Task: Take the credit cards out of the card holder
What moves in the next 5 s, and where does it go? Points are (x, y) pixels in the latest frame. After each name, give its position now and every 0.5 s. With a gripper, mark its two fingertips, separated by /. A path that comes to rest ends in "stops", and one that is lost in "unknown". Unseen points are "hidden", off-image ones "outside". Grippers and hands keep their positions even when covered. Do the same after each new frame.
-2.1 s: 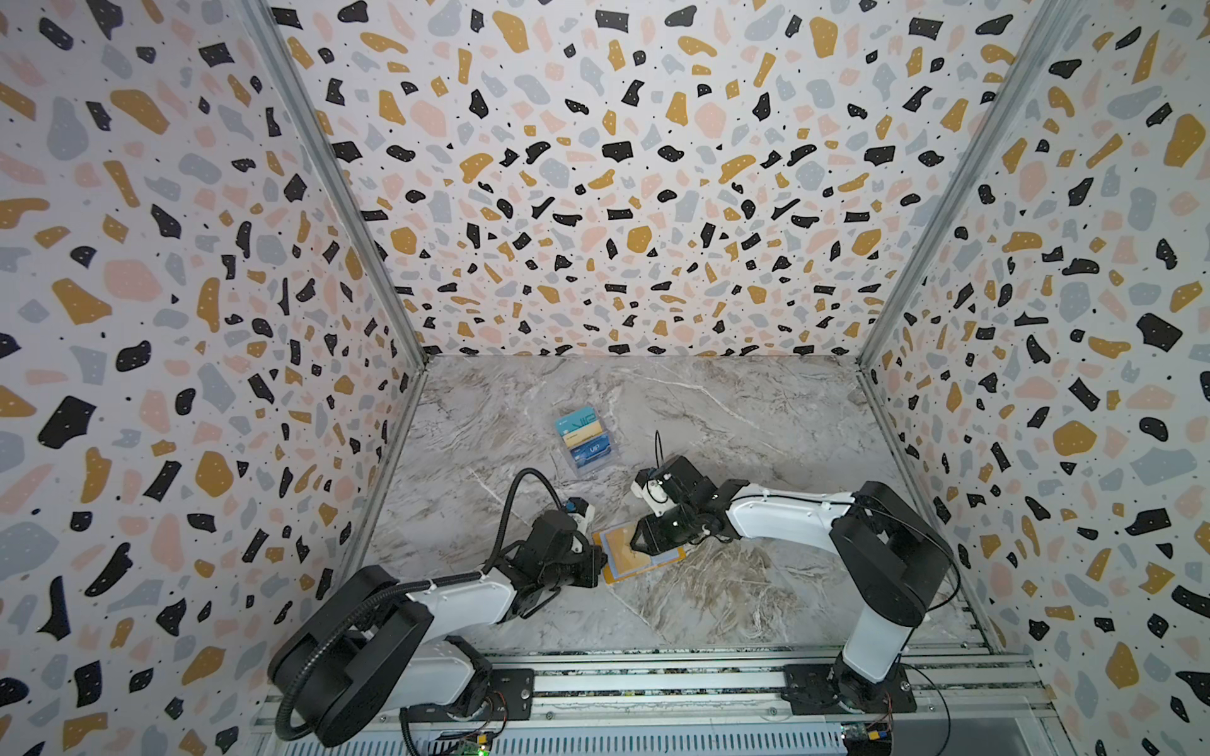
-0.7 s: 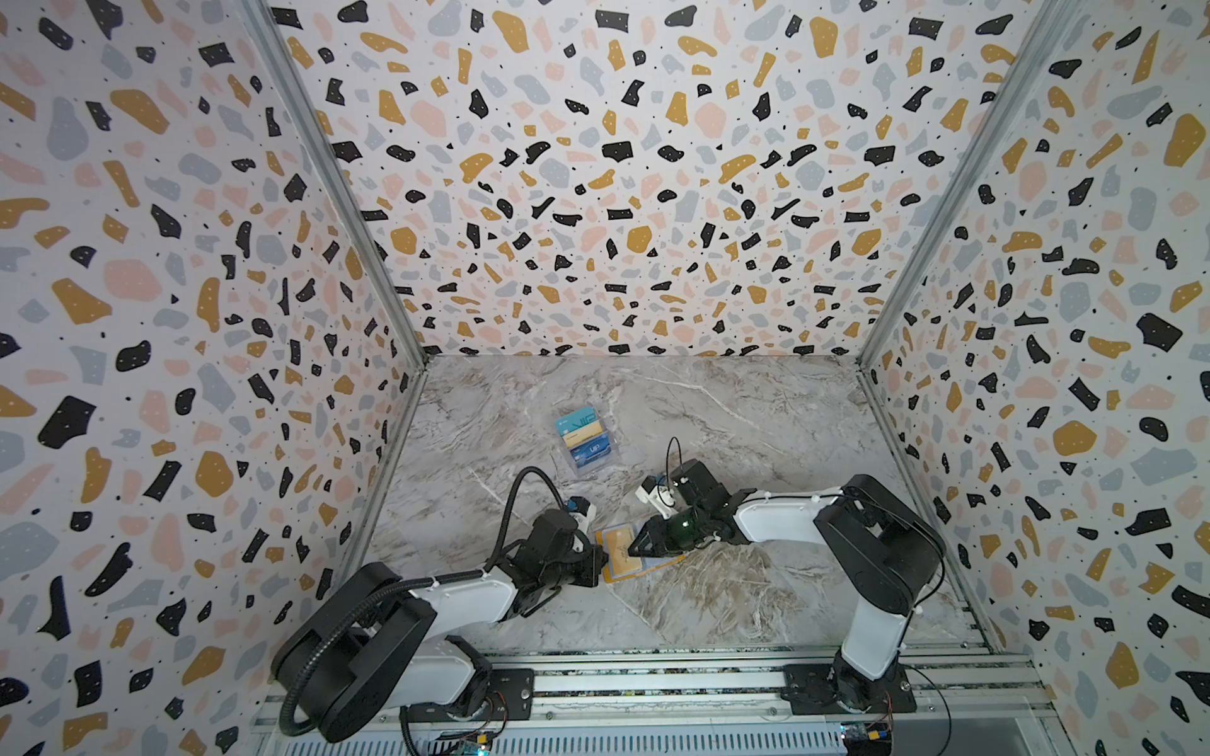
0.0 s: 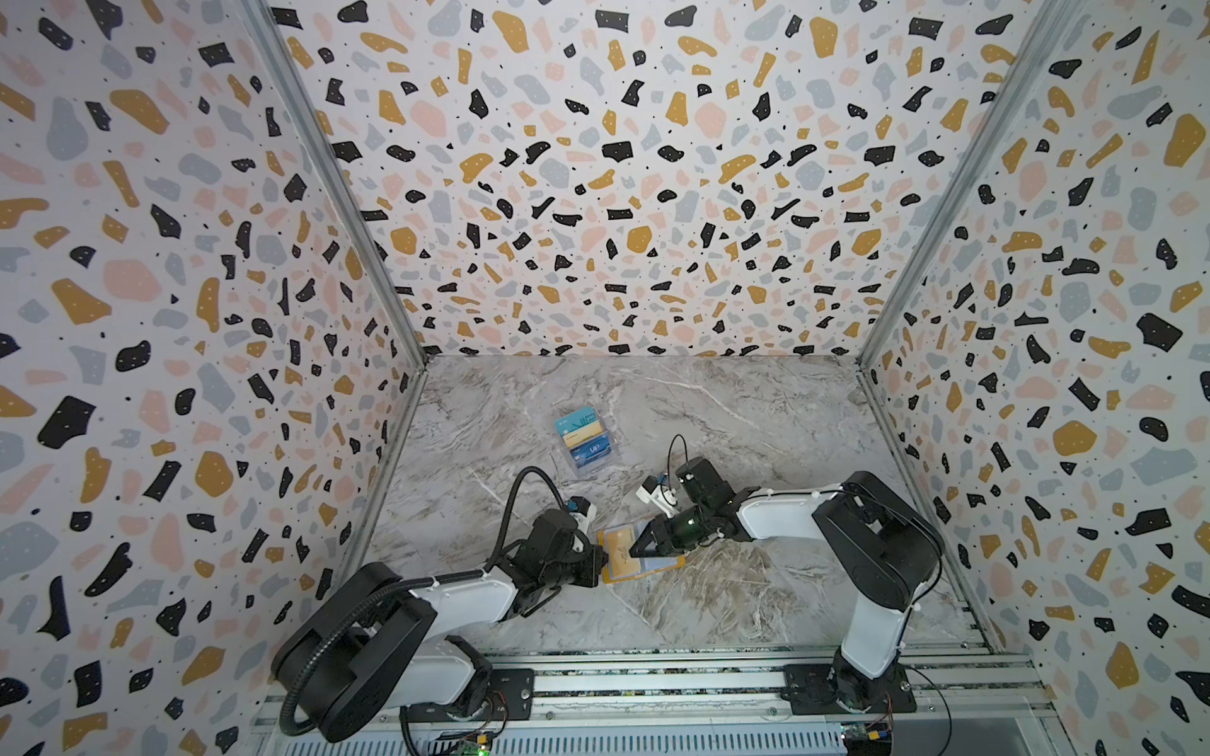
gold credit card: (620, 552) (620, 552) (620, 552) (622, 550) (624, 548) (624, 548) (622, 548) (622, 548) (624, 545) (632, 539) (642, 533)

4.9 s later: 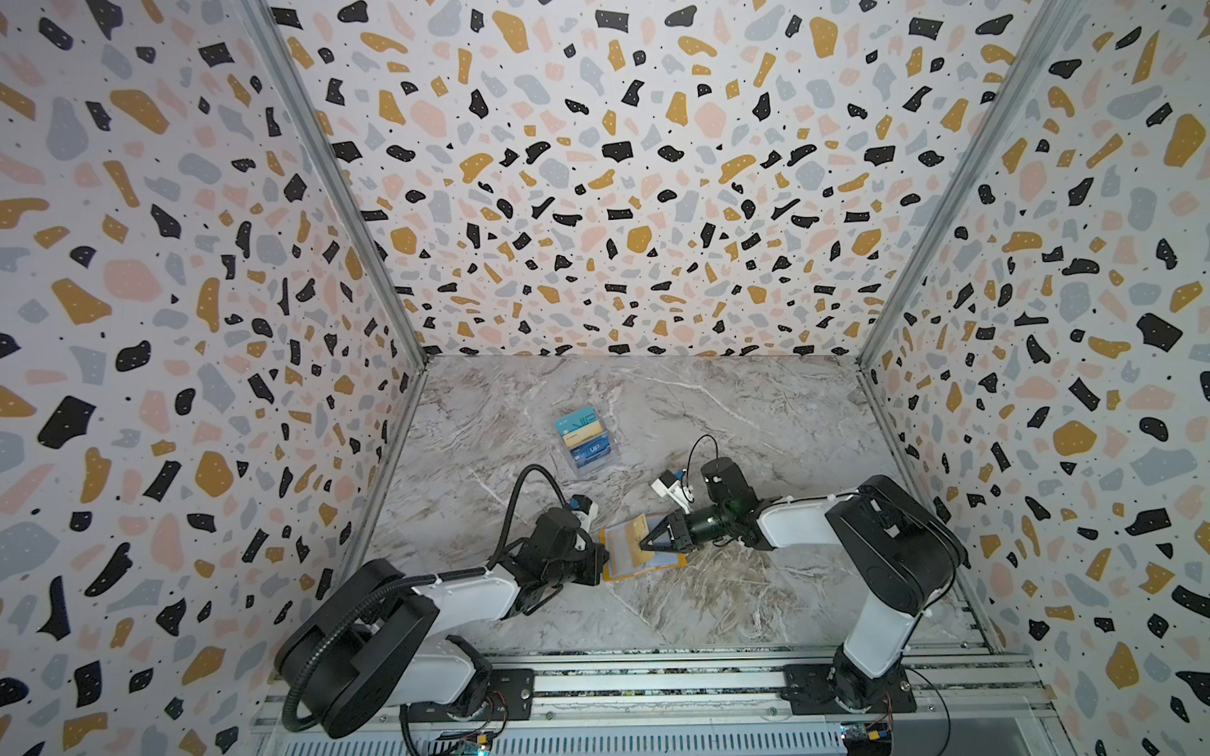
gold credit card: (641, 533) (648, 531) (660, 522) (652, 507) (652, 522) (651, 535) (650, 548) (648, 546) (652, 527) (636, 488) (626, 479)
robot's left gripper: (605, 556)/(605, 556) (603, 557)/(603, 557) (594, 556)/(607, 557) (598, 534)/(617, 538) (624, 526)/(638, 537) (630, 532)/(641, 543) (636, 541)/(641, 549) (639, 546)/(641, 549) (642, 522)/(642, 522) (626, 478)/(626, 478) (611, 479)/(611, 479)
robot's right gripper: (642, 544)/(644, 545) (652, 540)/(652, 540) (667, 529)/(667, 529) (662, 516)/(662, 516) (664, 530)/(664, 529) (666, 546)/(666, 546) (660, 554)/(660, 554) (656, 557)/(656, 557) (665, 545)/(666, 530) (671, 518)/(676, 507) (659, 494)/(660, 486)

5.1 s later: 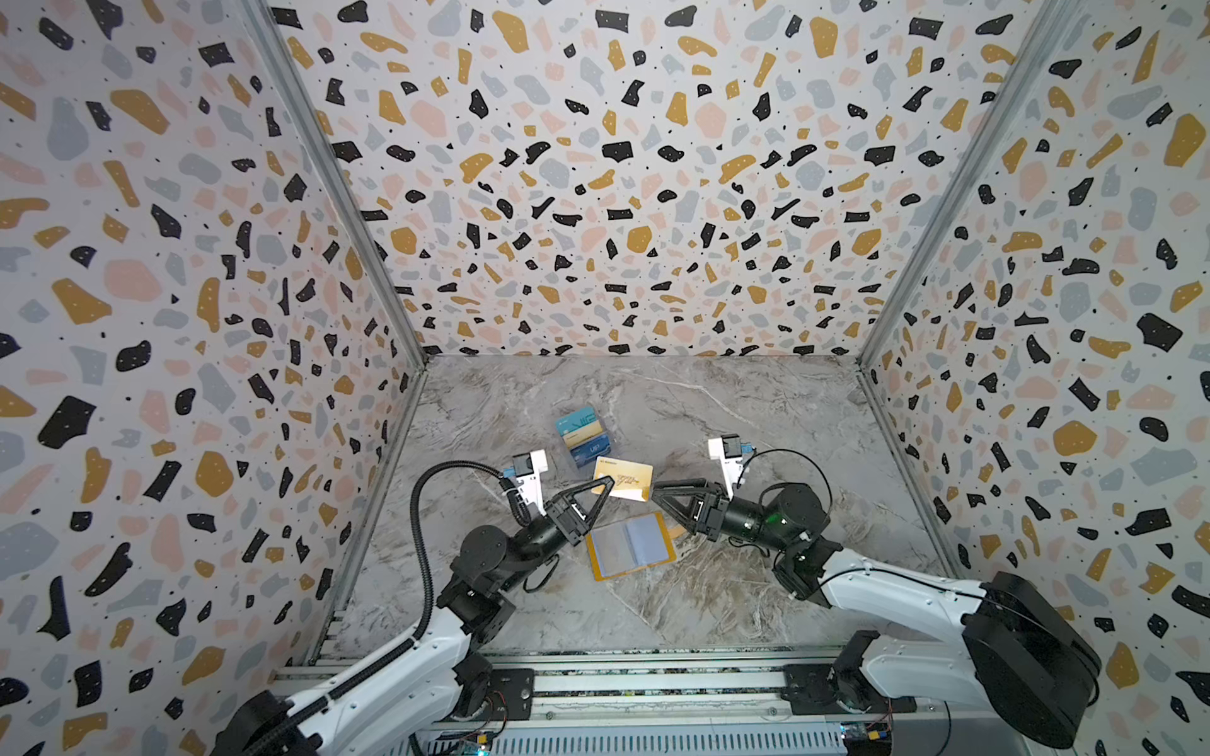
gold credit card: (624, 478) (620, 476) (621, 476) (628, 475) (644, 471) (645, 508) (640, 533) (637, 537) (635, 537) (633, 535) (605, 491)
robot's left gripper: (610, 478)/(610, 478) (607, 478)/(607, 478) (607, 477)/(607, 477) (603, 480)/(614, 483) (596, 484)/(618, 493) (615, 494)/(633, 511) (628, 520)/(638, 532) (632, 530)/(637, 536) (636, 534)/(637, 535) (634, 531)/(634, 531) (605, 488)/(605, 488)
robot's right gripper: (654, 493)/(655, 486) (640, 489)/(640, 486) (636, 490)/(636, 490) (650, 482)/(650, 482) (667, 477)/(667, 477) (669, 519)/(669, 519) (655, 539)/(655, 539) (654, 539)/(654, 539) (653, 538)/(653, 537) (660, 532)/(661, 510) (675, 518)/(690, 495)

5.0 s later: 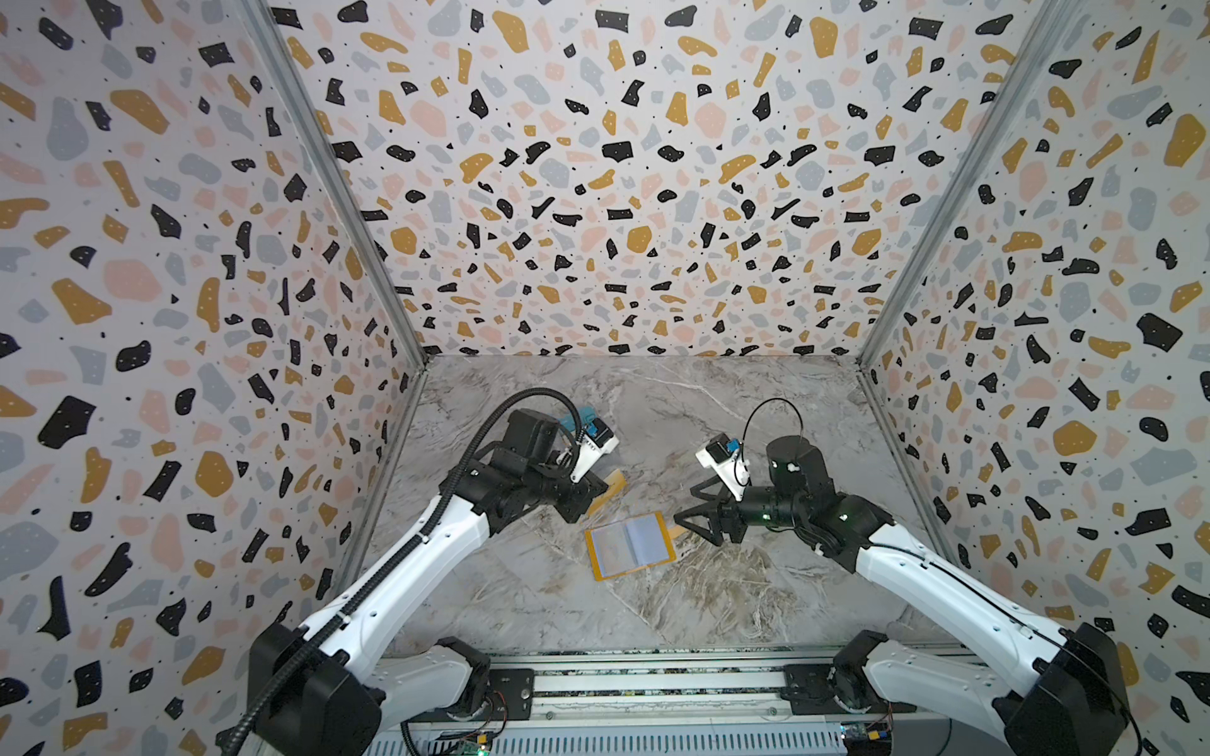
gold credit card: (605, 491) (588, 435) stops
robot's left gripper: (605, 489)/(605, 489) (583, 440)/(583, 440) (587, 435)/(587, 435) (587, 427)/(587, 427) (587, 430)/(587, 430) (589, 432)/(589, 432) (589, 435)/(589, 436) (590, 437)/(591, 437) (590, 434)/(592, 439) (588, 431)/(591, 435) (586, 419)/(590, 424)
robot's right gripper: (674, 518)/(690, 495) (685, 514)/(709, 492) (691, 513)/(717, 492) stops

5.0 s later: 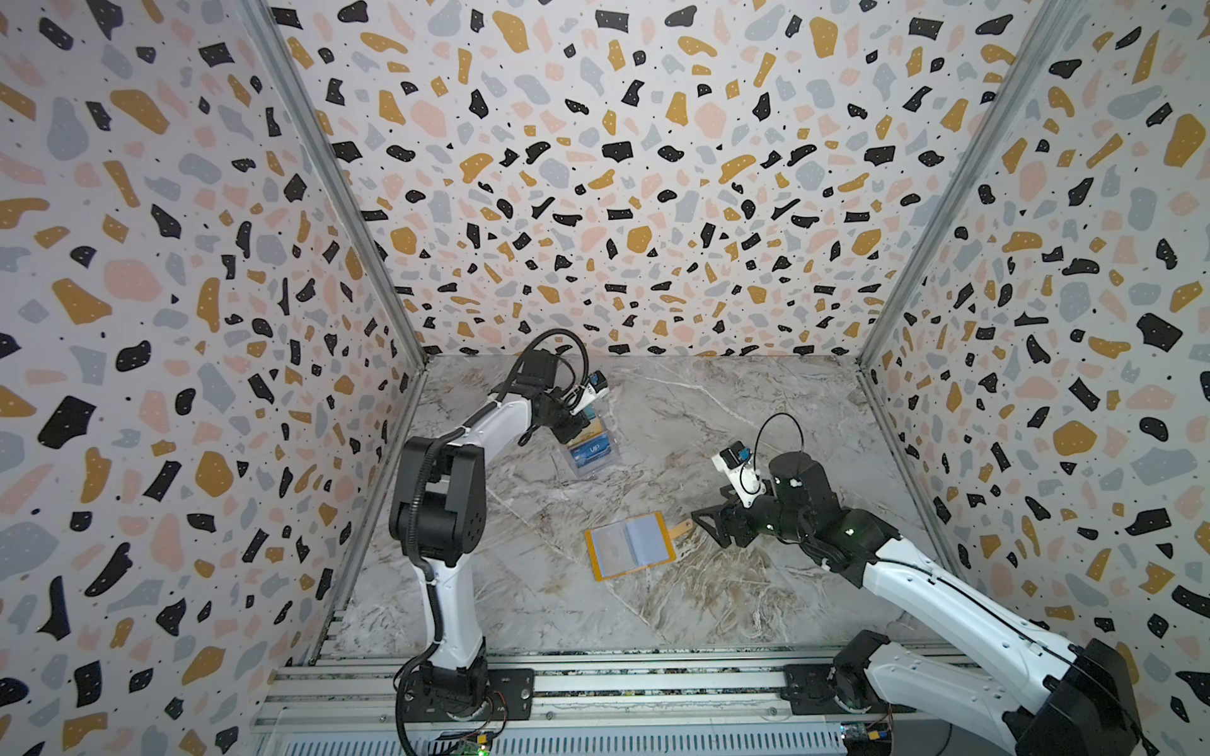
robot's left gripper: (586, 419)/(590, 424) (578, 392)/(584, 399) (565, 425)/(576, 428) (592, 495)/(602, 497) (593, 549)/(598, 549) (599, 552)/(599, 552) (596, 561)/(596, 561) stops
robot's right gripper: (692, 515)/(719, 494) (692, 515)/(718, 494) (690, 519)/(717, 499) (678, 521)/(705, 503) (660, 523)/(686, 506) (624, 540)/(652, 519) (613, 546)/(642, 526) (606, 554)/(635, 535) (599, 558)/(627, 538) (602, 554)/(625, 538) (607, 549)/(628, 535)

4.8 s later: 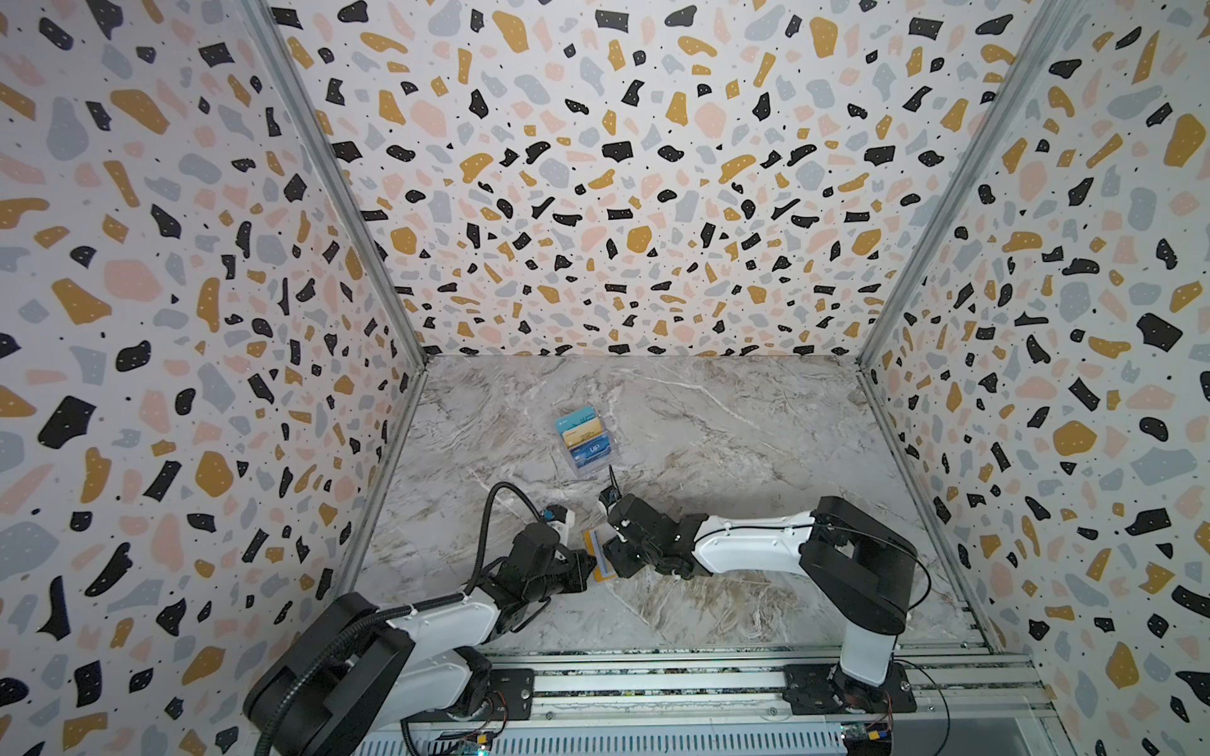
robot's right gripper: (604, 551)/(626, 537) (615, 545)/(637, 532) (637, 535)/(658, 524) (656, 525)/(676, 516) (637, 530)/(654, 522) (619, 549)/(632, 545) (622, 546)/(633, 544) (624, 546)/(633, 546) (626, 540)/(633, 541) (622, 542)/(629, 543) (615, 551)/(621, 553)

